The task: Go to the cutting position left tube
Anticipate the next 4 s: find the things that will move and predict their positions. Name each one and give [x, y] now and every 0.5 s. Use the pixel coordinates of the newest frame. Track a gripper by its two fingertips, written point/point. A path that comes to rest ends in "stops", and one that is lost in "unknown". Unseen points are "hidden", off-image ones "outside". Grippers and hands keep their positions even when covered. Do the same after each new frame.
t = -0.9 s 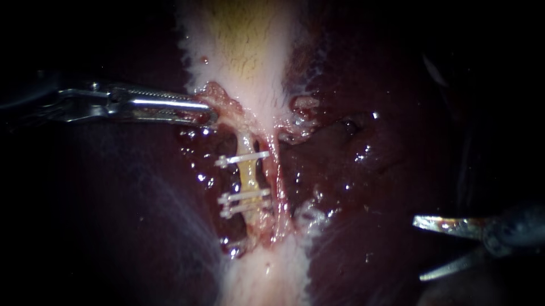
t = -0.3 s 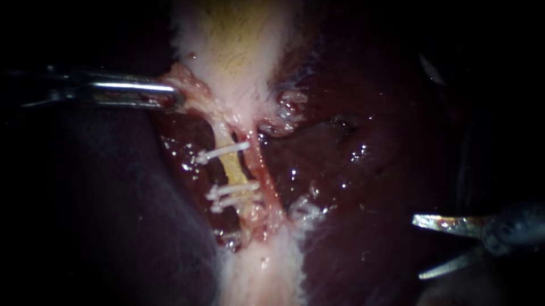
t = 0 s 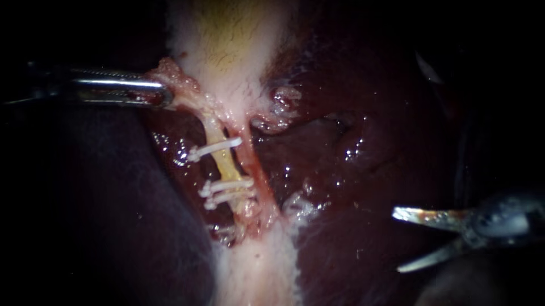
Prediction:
yellowish tube with white clips: [226, 166] [226, 168] [226, 168] [226, 168] [226, 168] [219, 170] [207, 174] [196, 178] [188, 184]
thin red tube: [255, 170] [256, 172] [256, 173] [256, 173] [256, 173] [256, 174] [254, 175] [253, 177] [250, 181]
left gripper: [170, 90]/[168, 103] [172, 96]/[169, 108] [173, 99]/[169, 111] [173, 101]/[169, 113] [173, 103]/[169, 115] stops
right gripper: [393, 212]/[398, 269] [311, 177]/[309, 230] [256, 163]/[251, 213] [238, 160]/[230, 206] [233, 159]/[218, 201] [213, 164]/[198, 205] [181, 171]/[173, 212] [149, 178]/[147, 218] [139, 188]/[139, 229]

